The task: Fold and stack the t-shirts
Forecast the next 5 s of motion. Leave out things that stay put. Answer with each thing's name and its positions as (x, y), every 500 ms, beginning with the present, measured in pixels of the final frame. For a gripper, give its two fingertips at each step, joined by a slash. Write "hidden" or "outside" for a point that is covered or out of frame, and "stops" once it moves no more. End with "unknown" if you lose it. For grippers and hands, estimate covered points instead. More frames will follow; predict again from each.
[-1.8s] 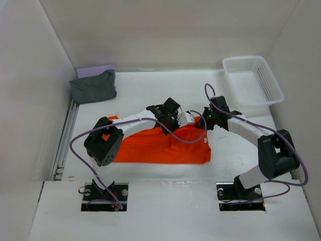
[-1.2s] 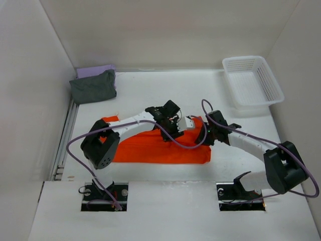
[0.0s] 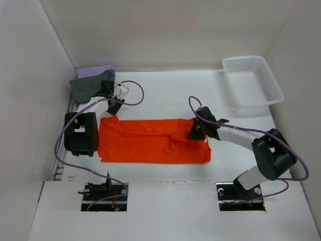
orange t-shirt: (153, 141) (153, 141) (153, 141) (153, 141) (153, 141) (152, 141) (152, 141) (151, 141) (149, 134) (149, 126) (149, 125)
robot's left gripper: (108, 108)/(114, 112) (108, 111)/(115, 114) (111, 113)/(118, 116) (115, 117)/(119, 119) (114, 116)/(116, 117) (102, 129)/(107, 131) (85, 117)/(95, 120) (94, 120)/(102, 123) (91, 122)/(100, 125) (88, 122)/(98, 126) (96, 122)/(106, 126)
robot's right gripper: (188, 137)/(188, 137) (186, 139)/(186, 139) (186, 139)/(186, 139) (186, 139)/(186, 139) (186, 140)/(186, 140) (186, 140)/(186, 140) (196, 138)/(198, 139) (198, 155)/(205, 158) (195, 151)/(195, 151) (197, 106)/(198, 106) (196, 111)/(197, 111)

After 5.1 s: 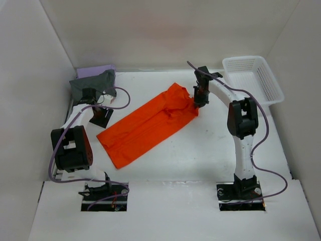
orange t-shirt: (148, 126) (153, 119) (155, 117) (156, 116) (156, 116) (156, 116) (157, 118) (161, 121) (167, 125) stops
robot's left gripper: (96, 122)/(106, 126) (98, 124)/(107, 128) (104, 124)/(113, 128) (87, 121)/(99, 123) (69, 128)/(83, 127) (73, 132)/(87, 130) (83, 126)/(95, 127) (102, 118)/(112, 126) (134, 147)/(130, 161) (135, 153)/(129, 164) (134, 152)/(129, 162)
robot's right gripper: (196, 109)/(197, 109) (194, 94)/(195, 94) (196, 83)/(211, 85) (166, 109)/(183, 109) (143, 149)/(158, 151) (134, 154)/(145, 159) (138, 160)/(139, 161) (156, 169)/(156, 169) (171, 175)/(171, 175) (172, 178)/(176, 180) (178, 177)/(183, 179)

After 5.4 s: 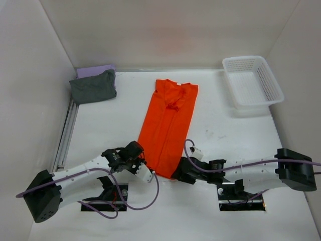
orange t-shirt: (168, 127) (169, 123) (169, 118) (169, 114) (169, 113) (169, 113) (169, 113) (169, 113) (168, 115) (167, 122) (169, 142)
robot's left gripper: (136, 159)/(134, 162) (139, 163)/(137, 165) (144, 132)/(143, 134) (145, 116)/(145, 118) (147, 109)/(148, 113) (140, 83)/(144, 93) (141, 132)/(139, 144) (143, 127)/(142, 138) (144, 132)/(144, 135) (142, 145)/(142, 147) (138, 157)/(138, 160)
robot's right gripper: (171, 177)/(179, 179) (175, 178)/(175, 179) (185, 144)/(185, 144) (186, 126)/(187, 126) (185, 120)/(187, 121) (193, 104)/(199, 106) (183, 137)/(192, 140) (175, 143)/(183, 147) (180, 145)/(180, 145) (182, 152)/(182, 152) (182, 172)/(182, 172)

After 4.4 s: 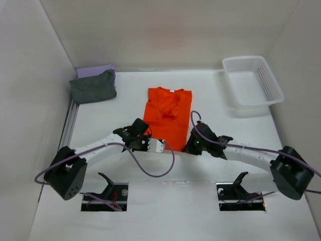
orange t-shirt: (167, 120) (168, 142) (172, 137) (174, 135) (174, 135) (174, 135) (172, 133) (167, 124) (166, 116) (169, 110) (171, 105)
robot's left gripper: (143, 144)/(143, 146) (138, 159)/(137, 161) (148, 125)/(149, 127) (155, 118)/(157, 123) (159, 131)/(162, 135) (159, 136)/(161, 139) (159, 139)/(160, 140) (147, 117)/(148, 118) (147, 99)/(148, 100) (150, 93)/(151, 94) (150, 94)/(151, 95)
robot's right gripper: (182, 151)/(182, 151) (182, 173)/(182, 173) (196, 141)/(196, 141) (191, 131)/(191, 131) (192, 133)/(192, 133) (192, 135)/(192, 135) (193, 136)/(193, 136) (186, 116)/(186, 116) (186, 106)/(186, 106) (189, 98)/(189, 98) (189, 90)/(189, 90)

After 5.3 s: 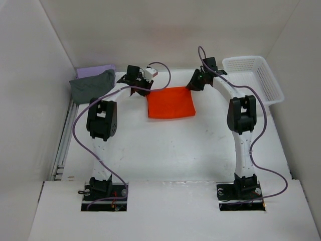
orange t-shirt: (171, 103) (169, 103) (169, 102) (169, 102) (164, 104) (147, 97) (128, 89) (105, 83) (99, 87) (95, 86) (95, 87)
robot's left gripper: (147, 90)/(150, 92) (138, 84)/(146, 89) (144, 101)/(157, 104) (146, 106)/(156, 107) (151, 108)/(152, 107) (126, 97)/(127, 97) (115, 80)/(116, 80) (87, 79)/(89, 79) (82, 88)/(83, 88) (71, 84)/(75, 84) (69, 90)/(75, 90)
robot's right gripper: (187, 88)/(189, 89) (195, 88)/(199, 90) (186, 100)/(190, 102) (186, 102)/(190, 103) (188, 104)/(192, 106) (192, 104)/(197, 105) (196, 108)/(200, 110) (200, 112)/(204, 114) (198, 112)/(203, 114) (194, 112)/(200, 114) (194, 112)/(200, 114)

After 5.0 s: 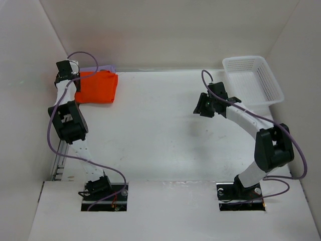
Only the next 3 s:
robot's left gripper: (69, 89)/(76, 90) (112, 95)/(124, 102) (128, 138)/(136, 146) (125, 138)/(134, 146) (124, 136)/(133, 144) (113, 125)/(126, 133) (98, 110)/(118, 115)
robot's right gripper: (194, 112)/(200, 114) (197, 119)/(213, 123) (197, 145)/(211, 149) (195, 153)/(210, 158) (196, 153)/(210, 158) (208, 135)/(225, 138) (220, 128)/(239, 129)

